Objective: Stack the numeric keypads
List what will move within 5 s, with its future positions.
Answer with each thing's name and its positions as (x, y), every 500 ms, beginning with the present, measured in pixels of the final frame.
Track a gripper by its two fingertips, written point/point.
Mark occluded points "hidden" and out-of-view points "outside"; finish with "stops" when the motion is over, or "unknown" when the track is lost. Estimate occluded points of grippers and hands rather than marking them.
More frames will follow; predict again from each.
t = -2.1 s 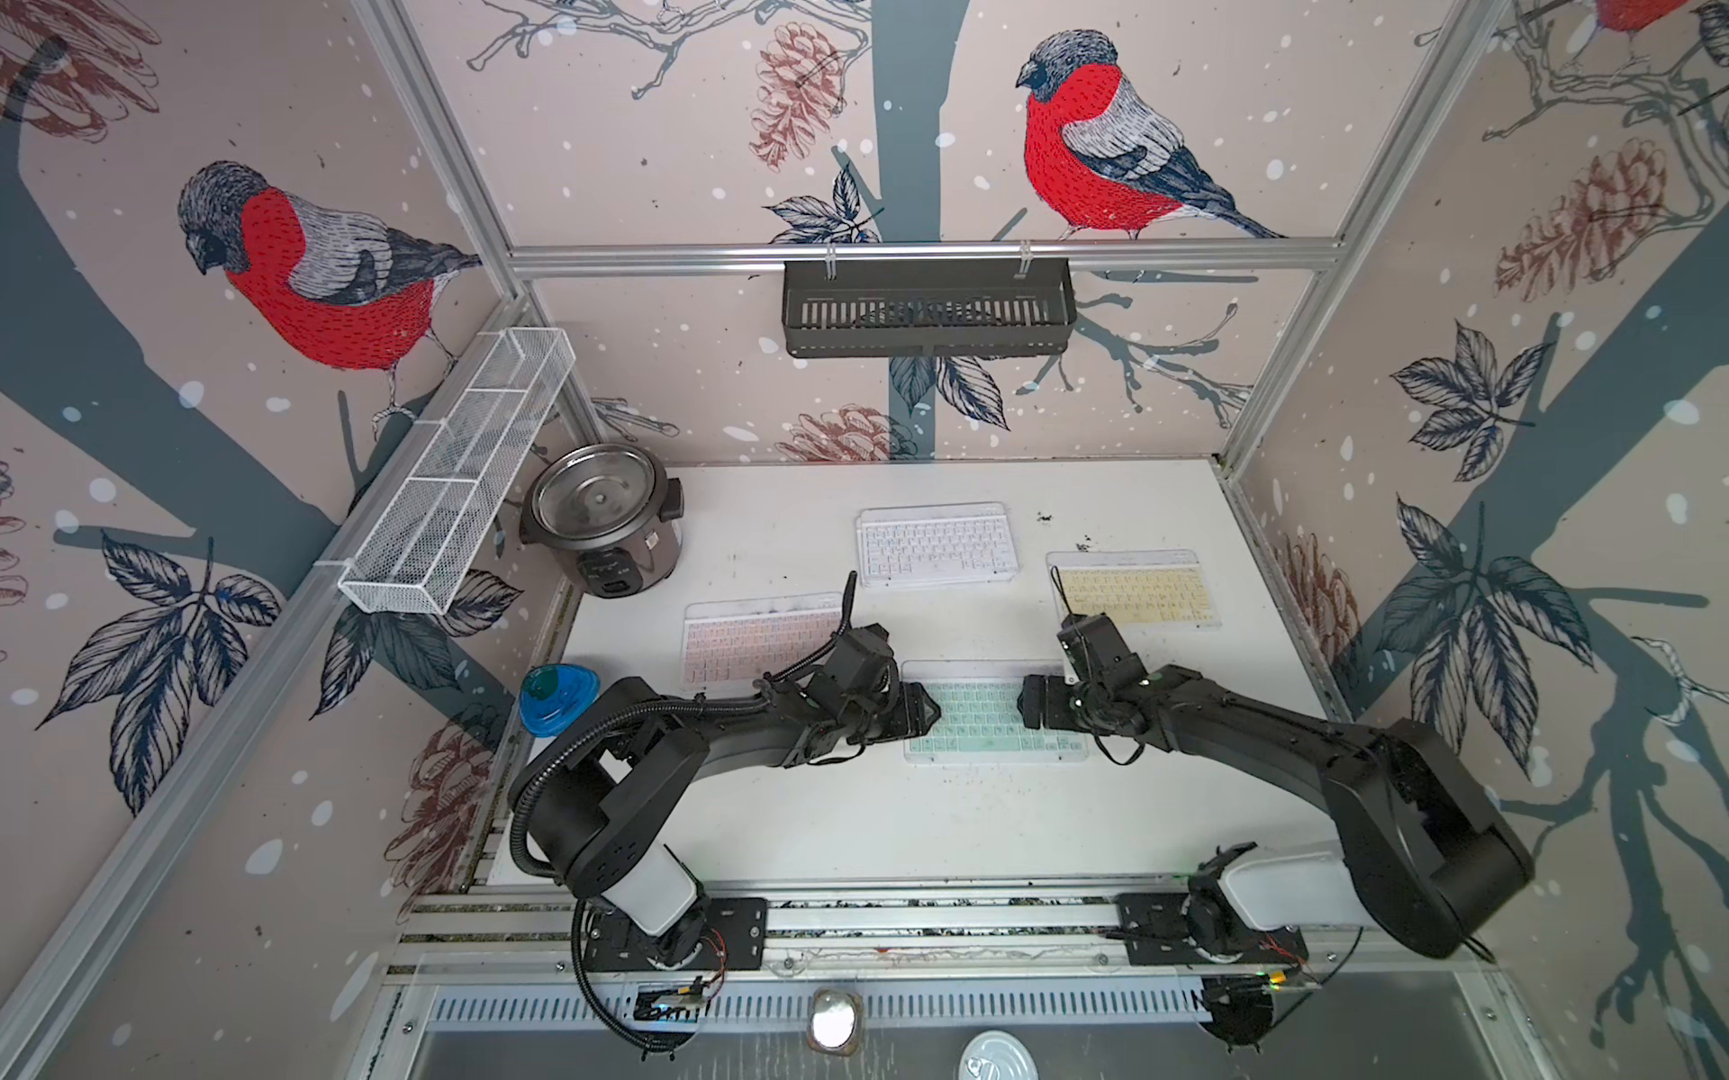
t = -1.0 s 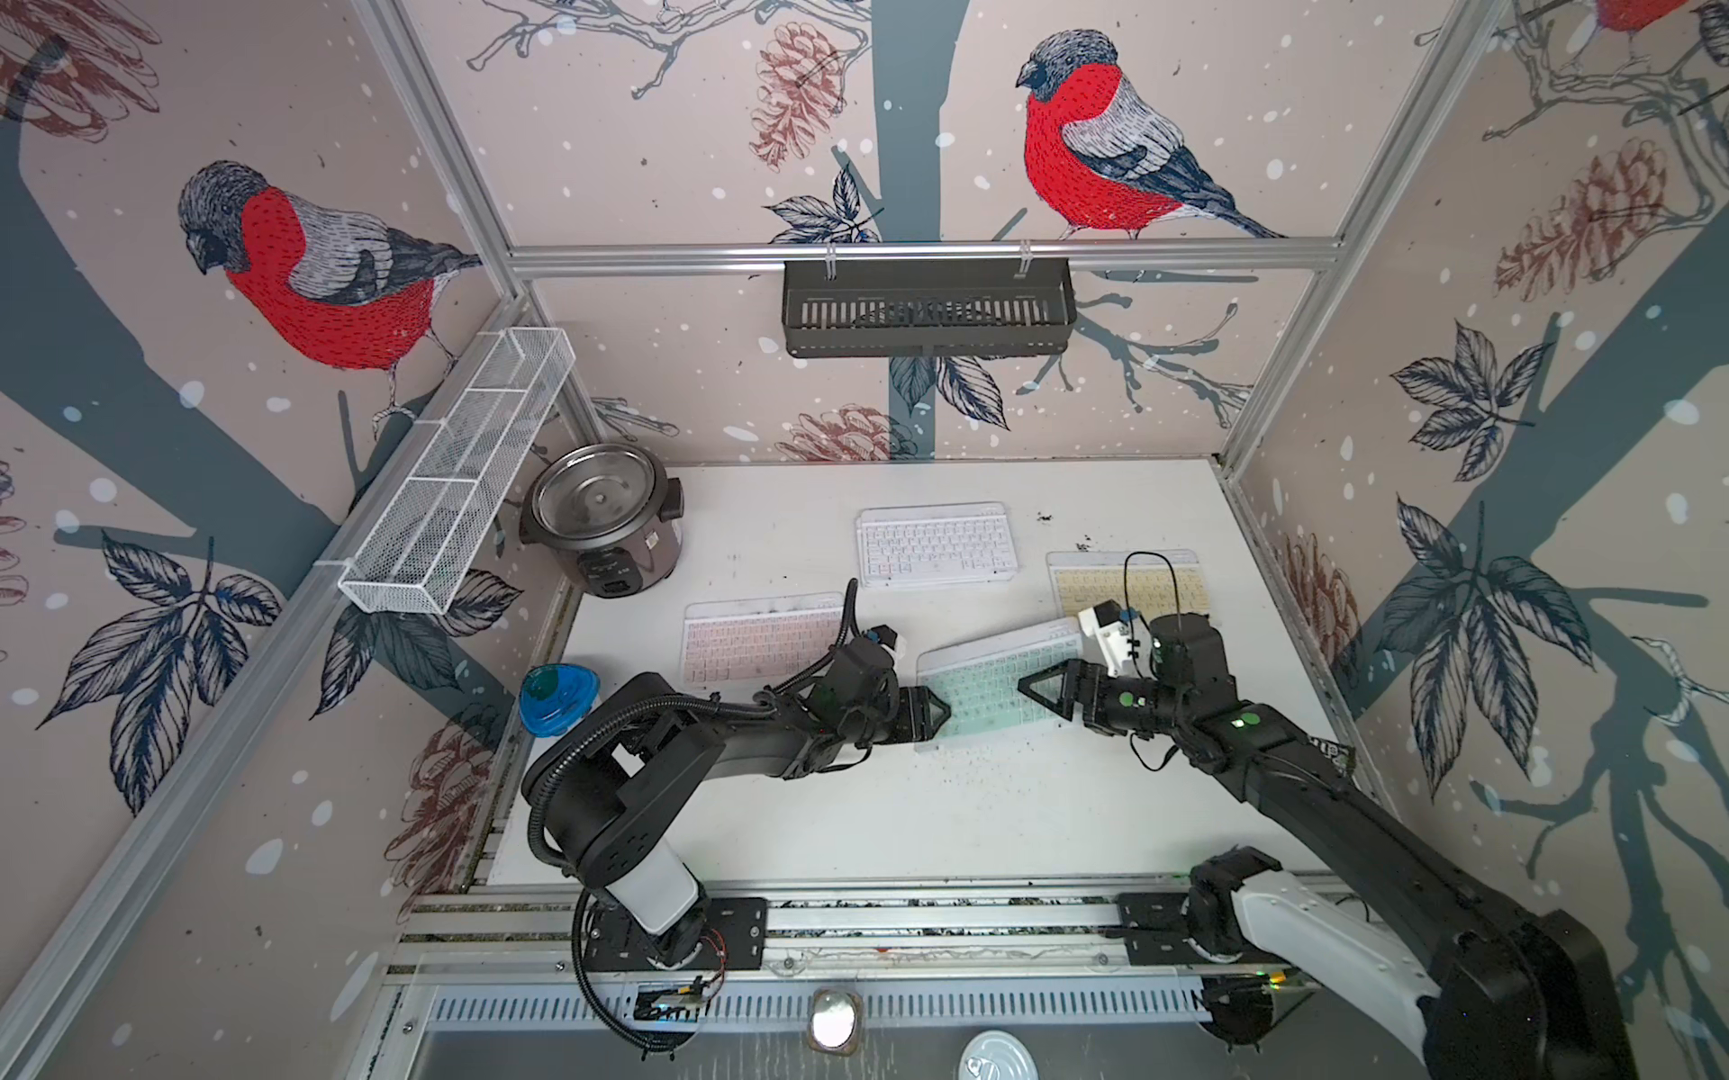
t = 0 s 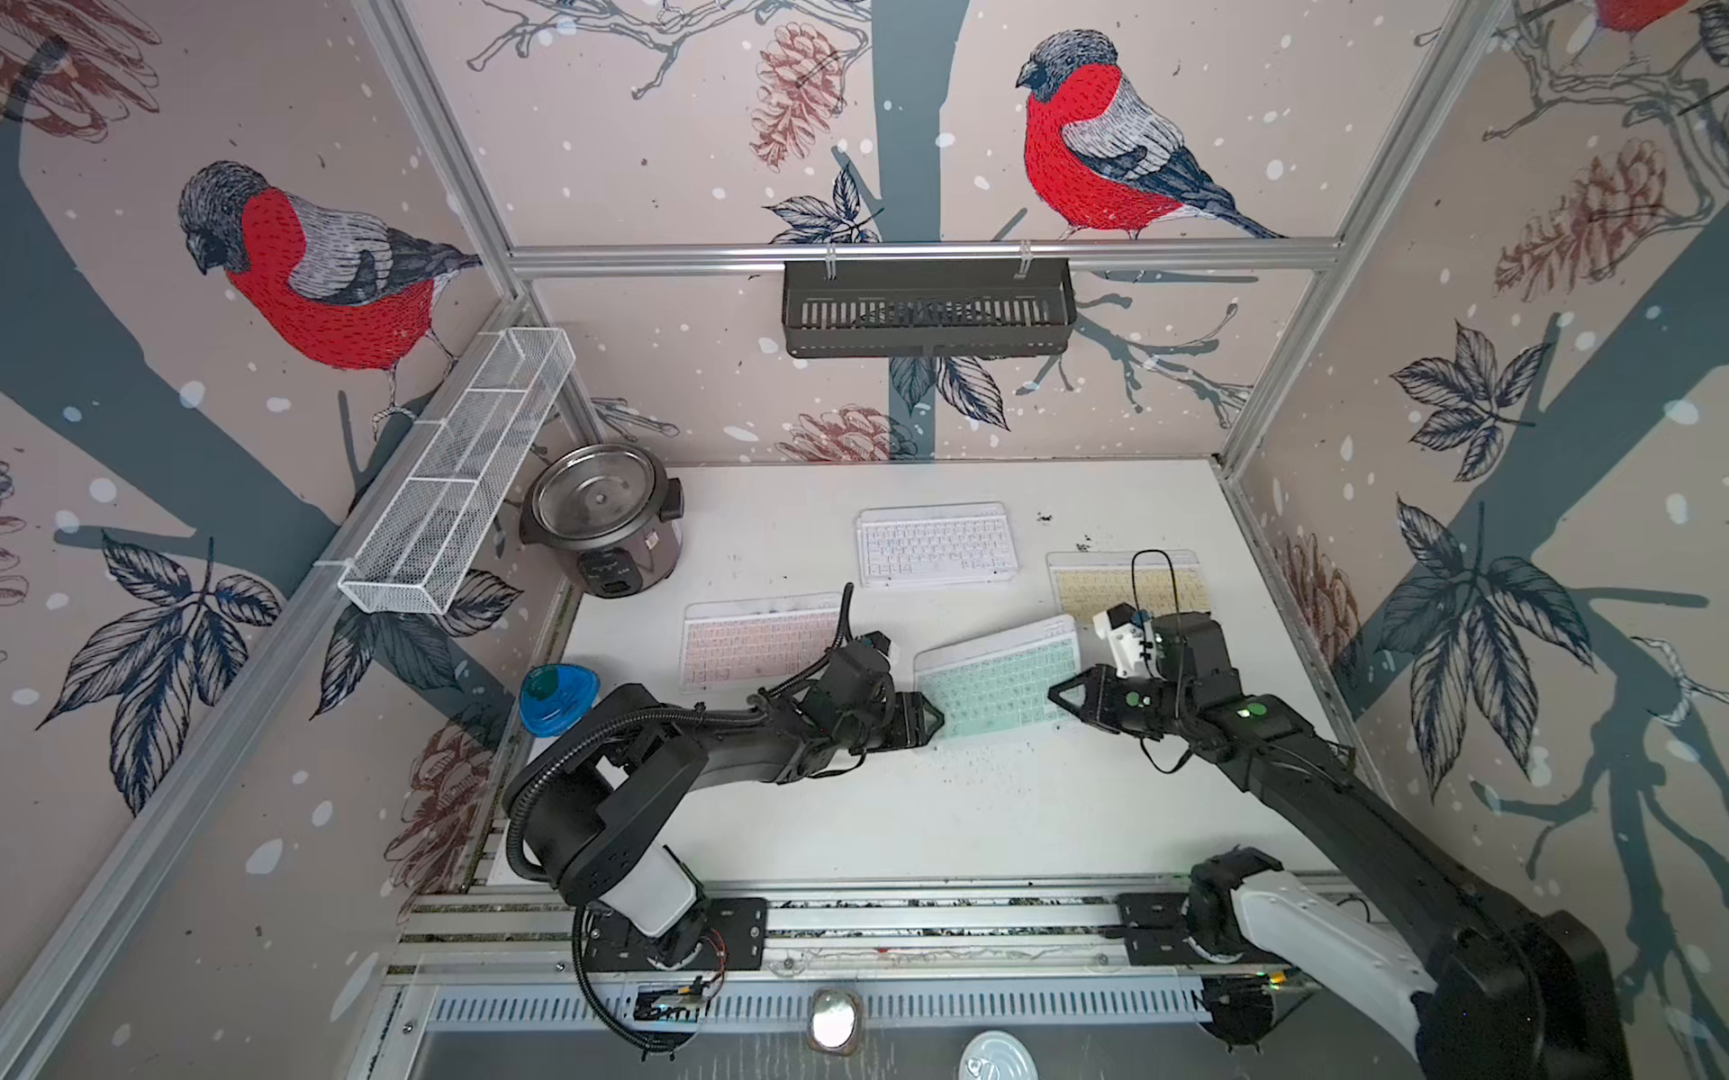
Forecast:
mint green keyboard: (1000, 678) (1008, 656) (985, 586) (960, 529) (936, 525) (931, 525) (936, 528) (939, 531) stops
robot's left gripper: (907, 727)/(939, 722) (888, 705)/(923, 697) (830, 672)/(865, 657) (804, 658)/(838, 643) (803, 655)/(836, 640) (805, 658)/(838, 643) (807, 658)/(840, 643) (809, 657)/(842, 642) (811, 659)/(843, 644) (811, 659)/(843, 644) (805, 640)/(838, 627)
robot's right gripper: (1051, 693)/(1056, 695) (1058, 667)/(1061, 668) (1050, 579)/(1052, 580) (1009, 529)/(1010, 530) (980, 529)/(981, 530) (979, 519)/(981, 521) (984, 523)/(987, 526) (984, 521)/(995, 533) (989, 523)/(1009, 536) (994, 520)/(1018, 533) (1011, 539)/(1039, 549)

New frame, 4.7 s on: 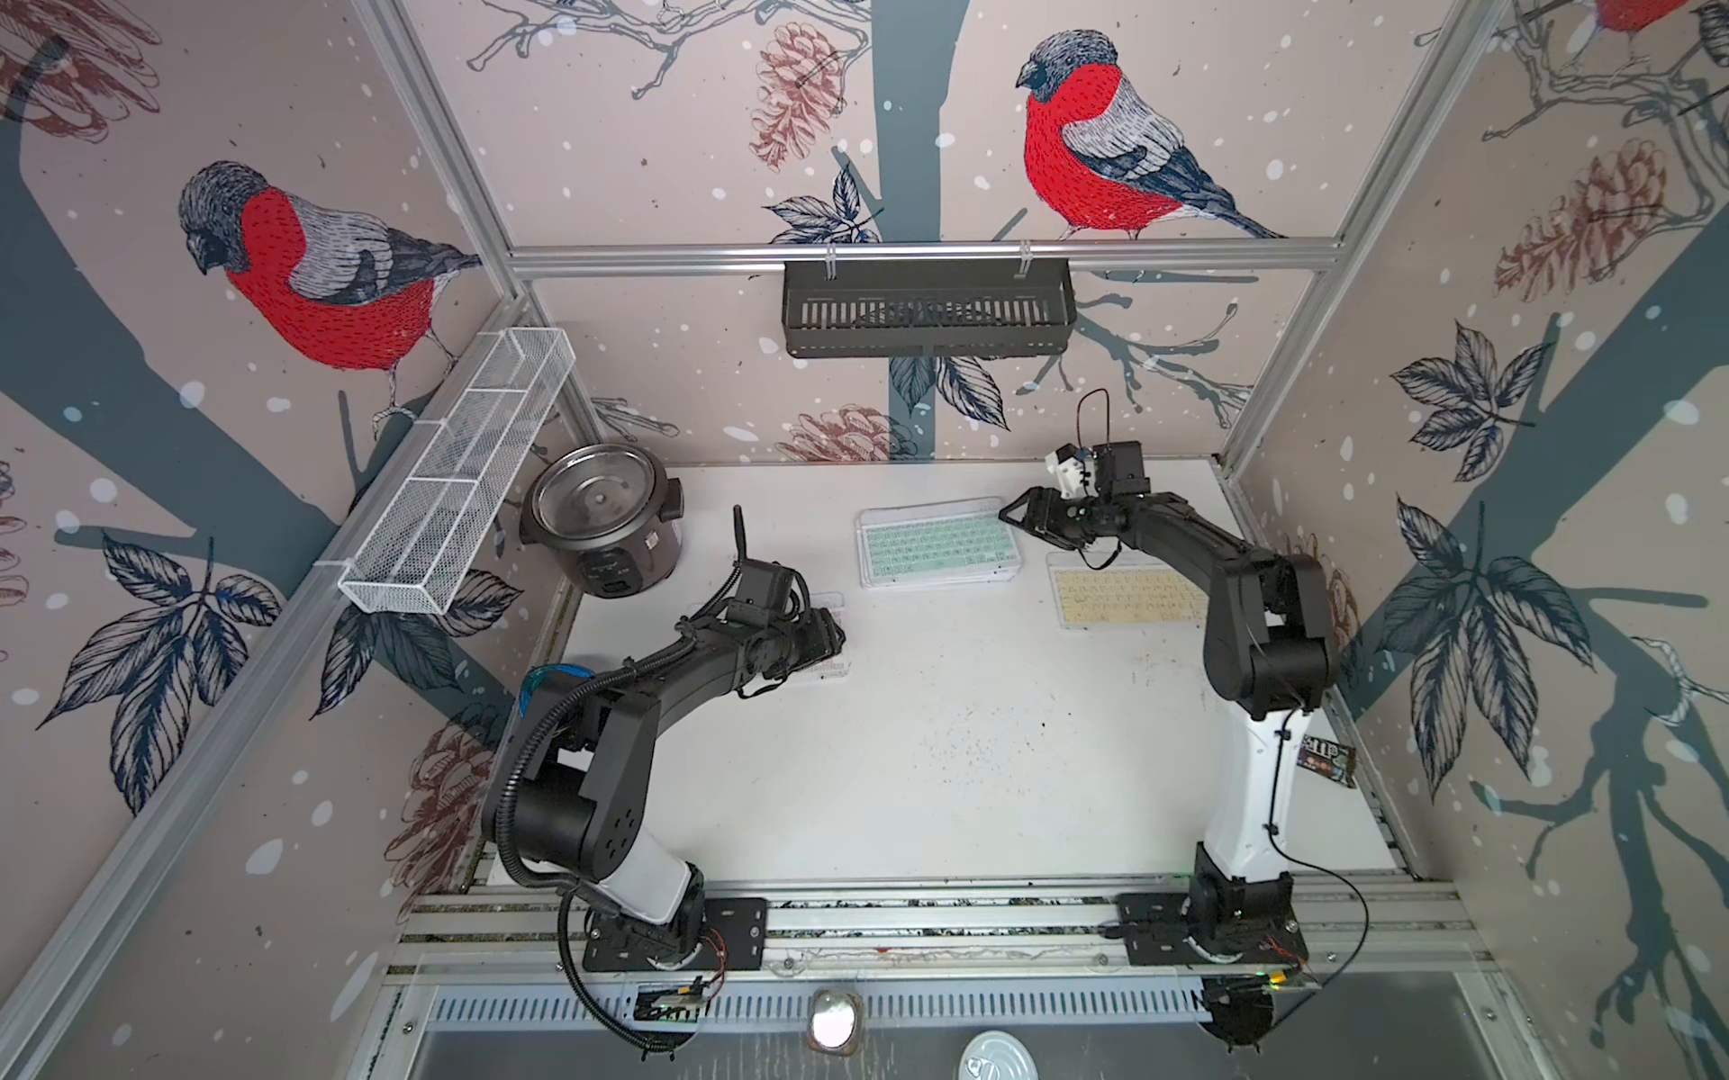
pink keyboard: (765, 637) (765, 637) (805, 640) (843, 658) (876, 674) (893, 680) (907, 685) stops
robot's left gripper: (810, 650)/(843, 636) (805, 641)/(839, 628) (844, 656)/(878, 649) (910, 684)/(944, 680) (866, 643)/(901, 631) (796, 658)/(831, 644) (819, 680)/(854, 670) (819, 693)/(854, 681) stops
robot's right gripper: (999, 515)/(1024, 527) (997, 567)/(1026, 576) (1004, 570)/(1030, 579) (1011, 594)/(1039, 602) (994, 660)/(1030, 667) (968, 696)/(1006, 705) (960, 694)/(996, 706) (967, 691)/(1004, 701) (954, 700)/(992, 709) stops

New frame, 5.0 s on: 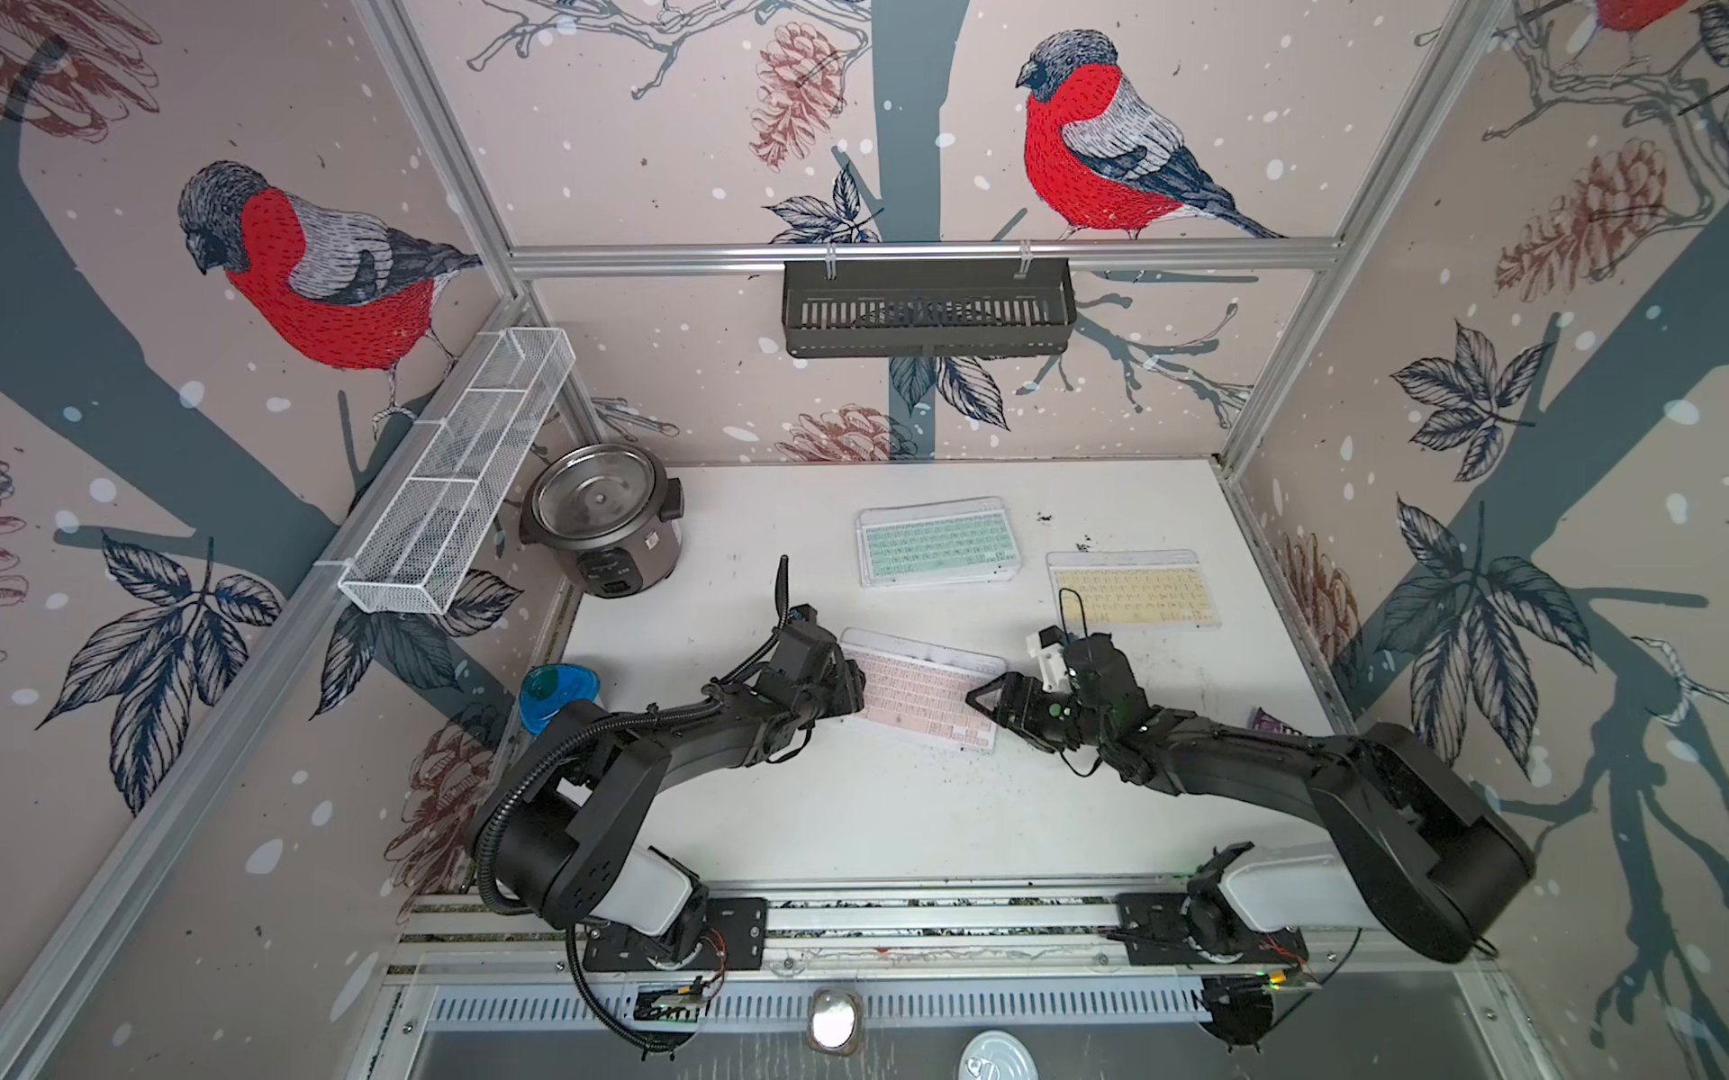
pink keyboard: (918, 688) (922, 693) (929, 688) (929, 687) (933, 678) (946, 666) (948, 664) (947, 666) (948, 666) (957, 660) (963, 623)
robot's left gripper: (830, 689)/(866, 682) (835, 707)/(870, 698) (850, 718)/(884, 709) (850, 715)/(884, 707) (845, 708)/(879, 700) (862, 714)/(894, 707) (862, 714)/(895, 706) (861, 714)/(894, 706) (856, 715)/(890, 706) (844, 704)/(878, 693) (820, 689)/(854, 675)
robot's right gripper: (966, 697)/(995, 715) (976, 690)/(1005, 710) (987, 683)/(1026, 696) (973, 683)/(1014, 688) (978, 669)/(1005, 684) (976, 667)/(996, 677) (989, 671)/(1008, 677) (998, 675)/(1008, 678) (1006, 682)/(1008, 683) (1016, 675)/(1018, 676) (1025, 646)/(1027, 647)

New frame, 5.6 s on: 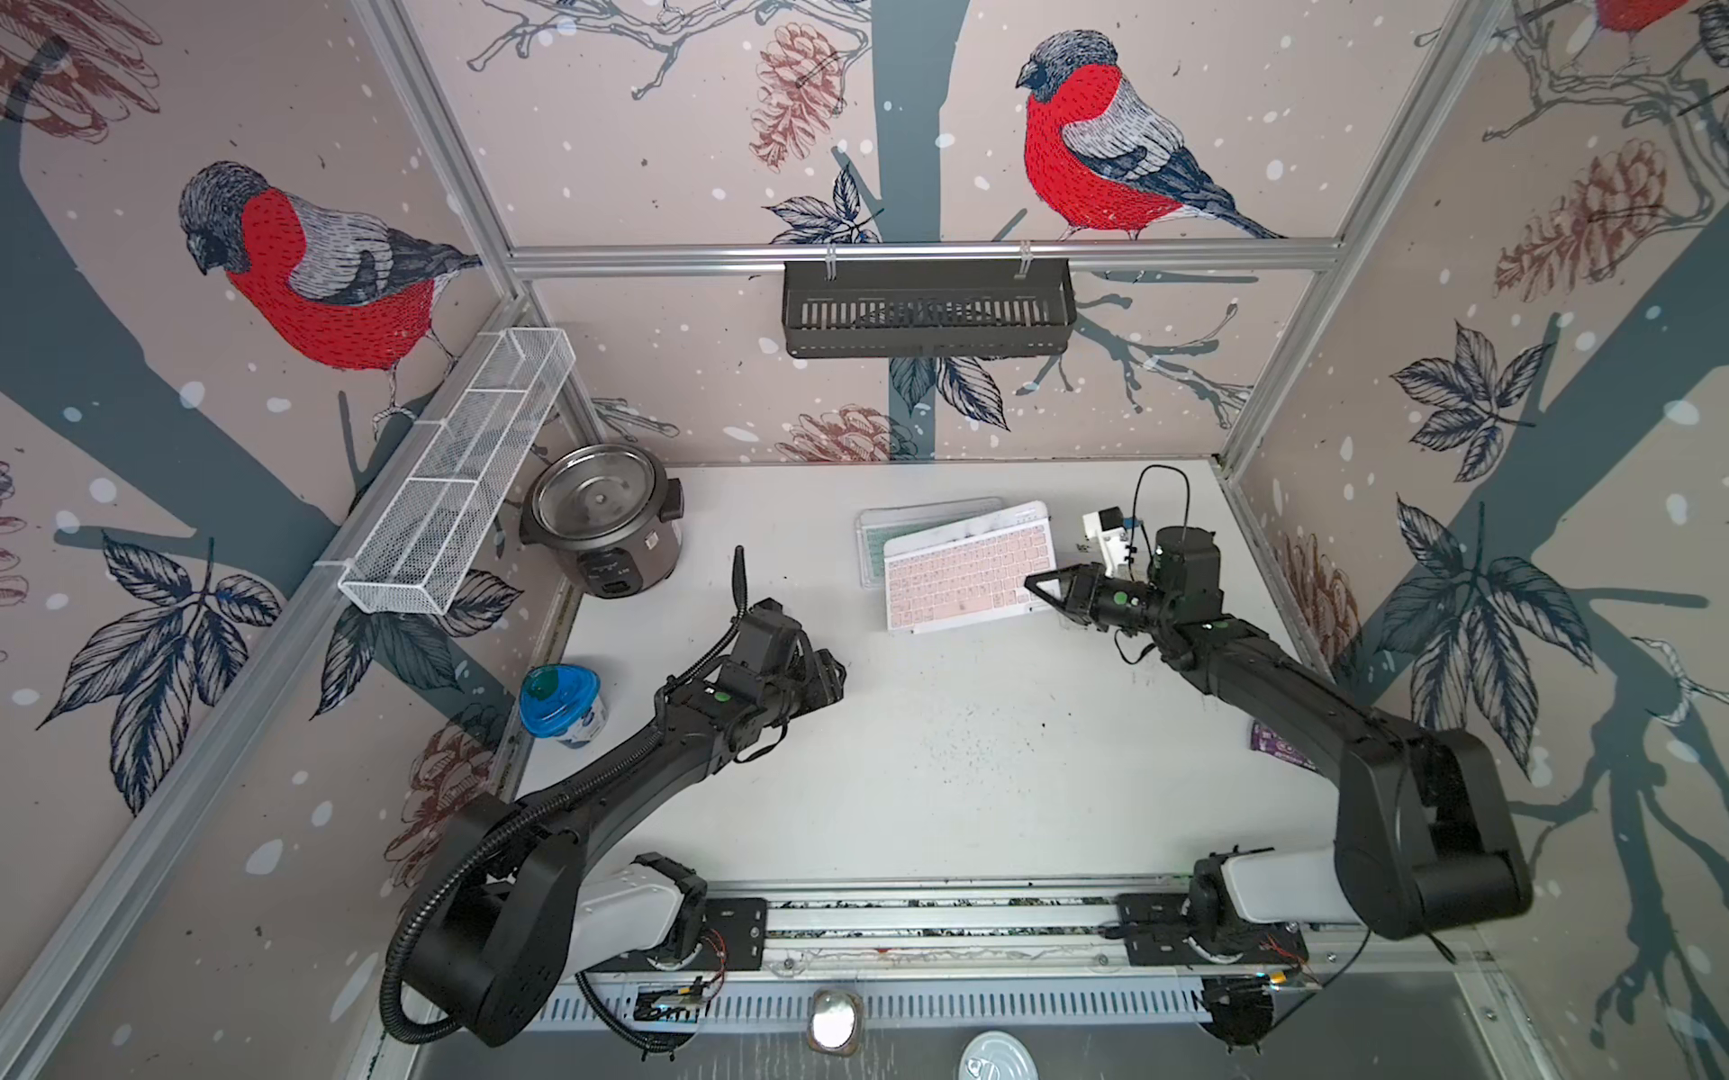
pink keyboard: (970, 567) (951, 535) (943, 525) (943, 528) (943, 533) stops
robot's right gripper: (1027, 581)/(1028, 582) (1005, 540)/(1006, 541) (993, 528)/(994, 530) (995, 527)/(997, 531) (993, 526)/(1001, 537) (995, 529)/(1006, 543) (985, 528)/(999, 541) (988, 531)/(1007, 545) (997, 530)/(1018, 545) (1004, 522)/(1025, 536) (1037, 544)/(1066, 558)

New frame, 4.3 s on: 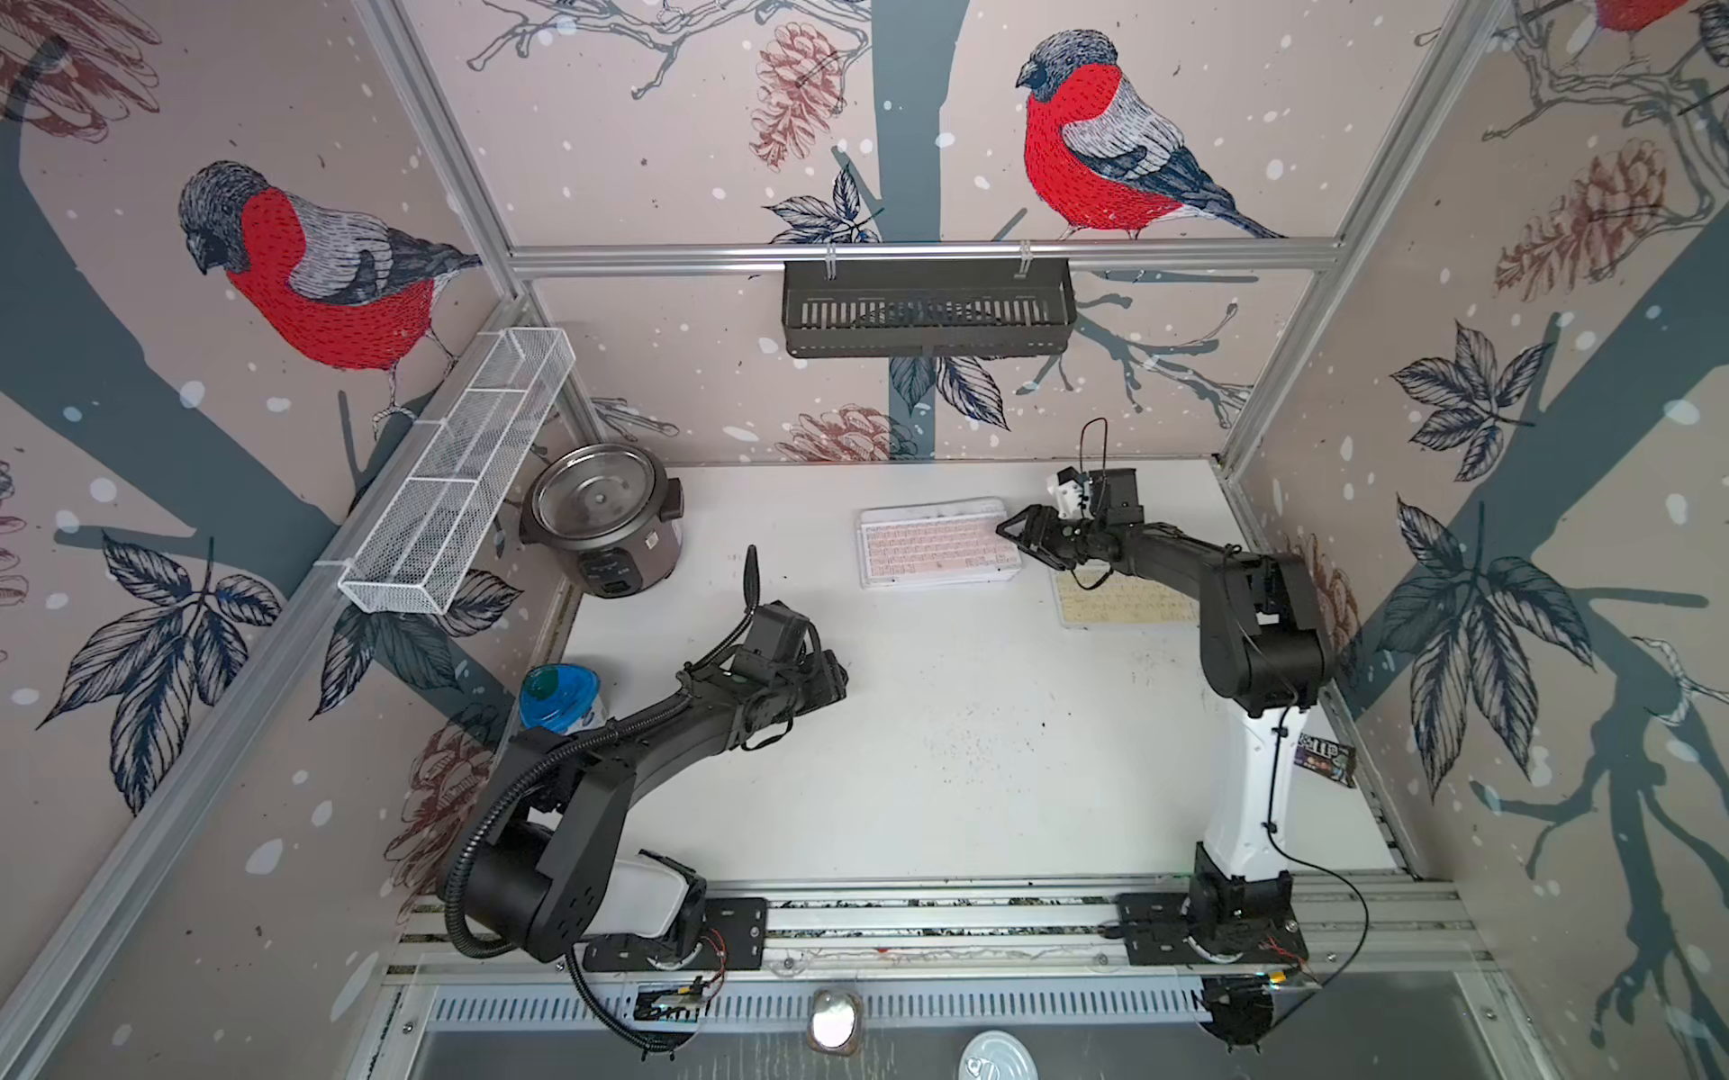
yellow keyboard: (1132, 589) (1132, 589) (1132, 589) (1099, 619) (1066, 650) (1005, 671) (951, 686) stops
robot's left gripper: (810, 690)/(844, 676) (809, 687)/(844, 674) (804, 690)/(839, 676) (799, 692)/(834, 678) (798, 697)/(833, 683) (797, 701)/(833, 687) (799, 702)/(835, 688) (823, 689)/(859, 679) (843, 691)/(879, 684) (857, 689)/(892, 683) (864, 688)/(899, 681)
robot's right gripper: (998, 529)/(1018, 543) (1019, 524)/(1042, 538) (1046, 567)/(1080, 579) (1037, 605)/(1074, 613) (988, 665)/(1027, 670) (878, 684)/(915, 684) (912, 647)/(948, 650) (1014, 645)/(1050, 653) (1020, 674)/(1057, 680) (1011, 696)/(1049, 700) (995, 693)/(1033, 696)

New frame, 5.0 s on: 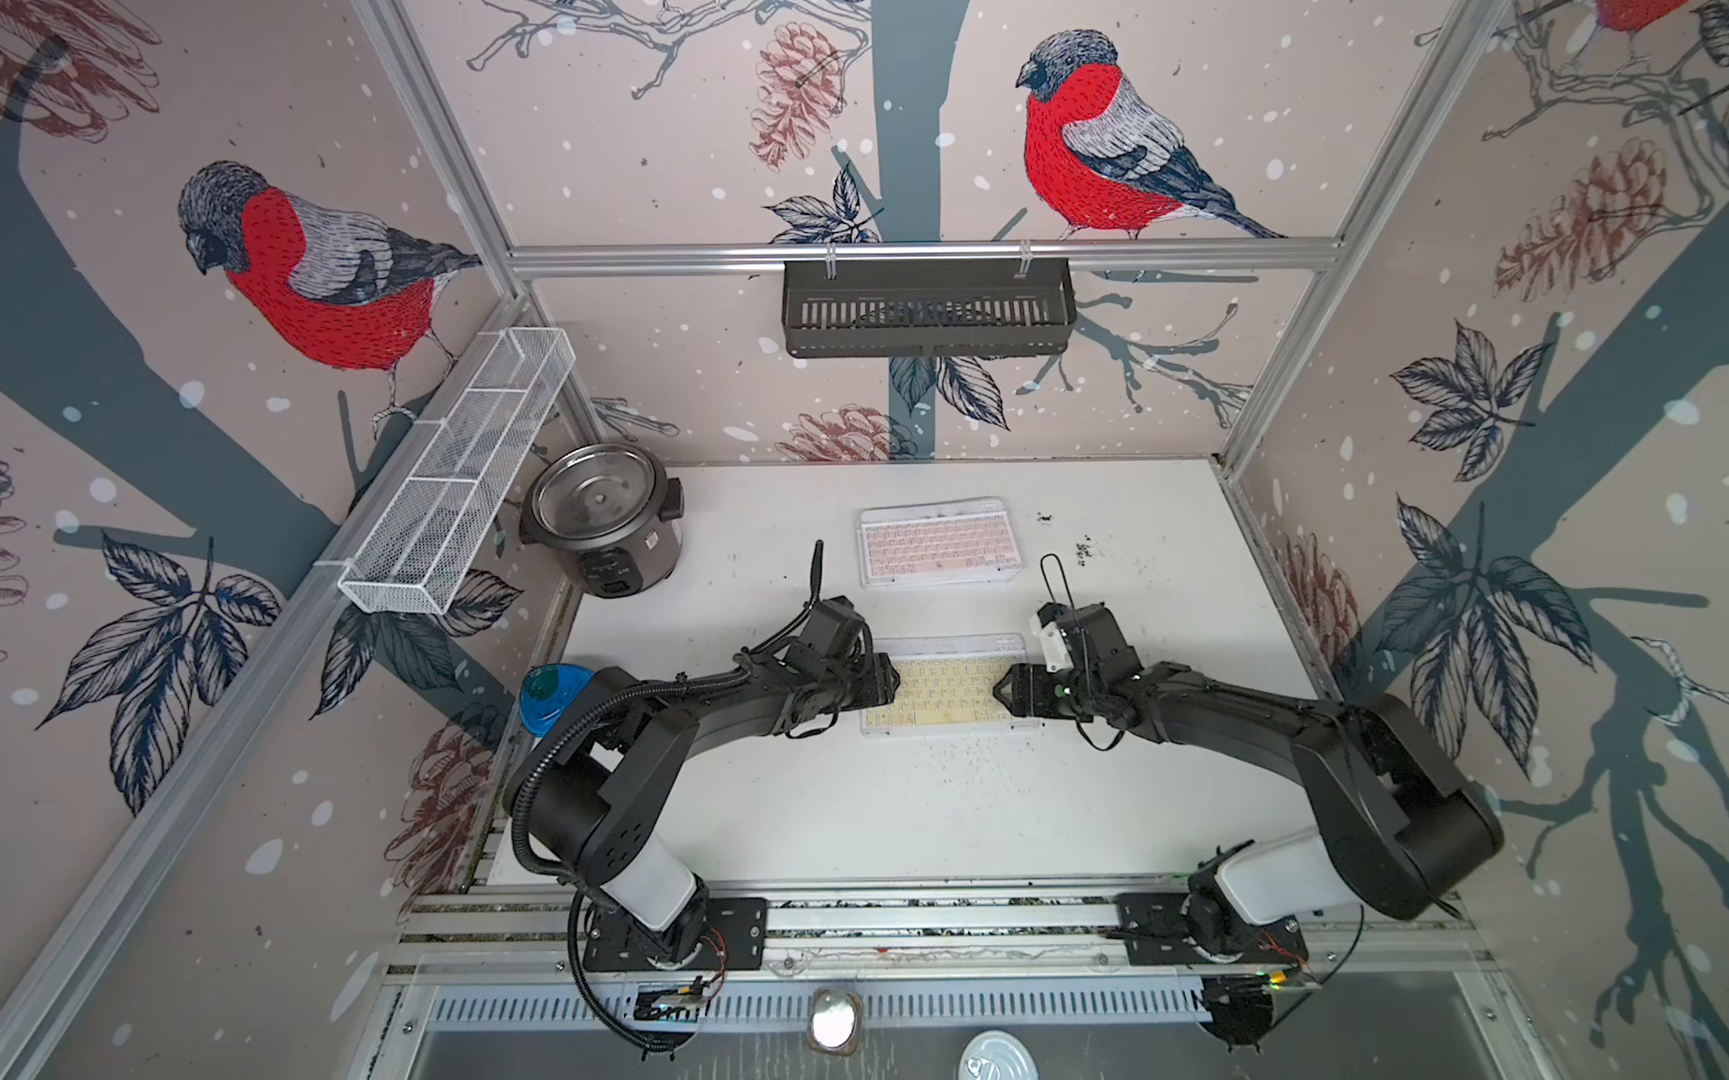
yellow keyboard: (946, 683) (942, 683) (940, 687) (937, 687) (939, 685) (949, 682) (953, 680) (951, 678) (969, 658) (977, 578) (962, 526)
robot's left gripper: (864, 688)/(899, 681) (861, 686)/(896, 679) (858, 684)/(893, 678) (855, 685)/(889, 678) (852, 686)/(887, 679) (868, 696)/(901, 690) (869, 696)/(902, 690) (868, 701)/(901, 694) (841, 673)/(875, 661) (822, 696)/(856, 684) (821, 697)/(856, 685)
robot's right gripper: (995, 693)/(1032, 695) (995, 695)/(1028, 703) (996, 696)/(1025, 708) (997, 694)/(1021, 707) (996, 688)/(1017, 702) (991, 686)/(1008, 697) (992, 686)/(1007, 695) (1000, 693)/(1002, 694) (1016, 674)/(1018, 675) (1029, 595)/(1030, 596) (1008, 532)/(1009, 533)

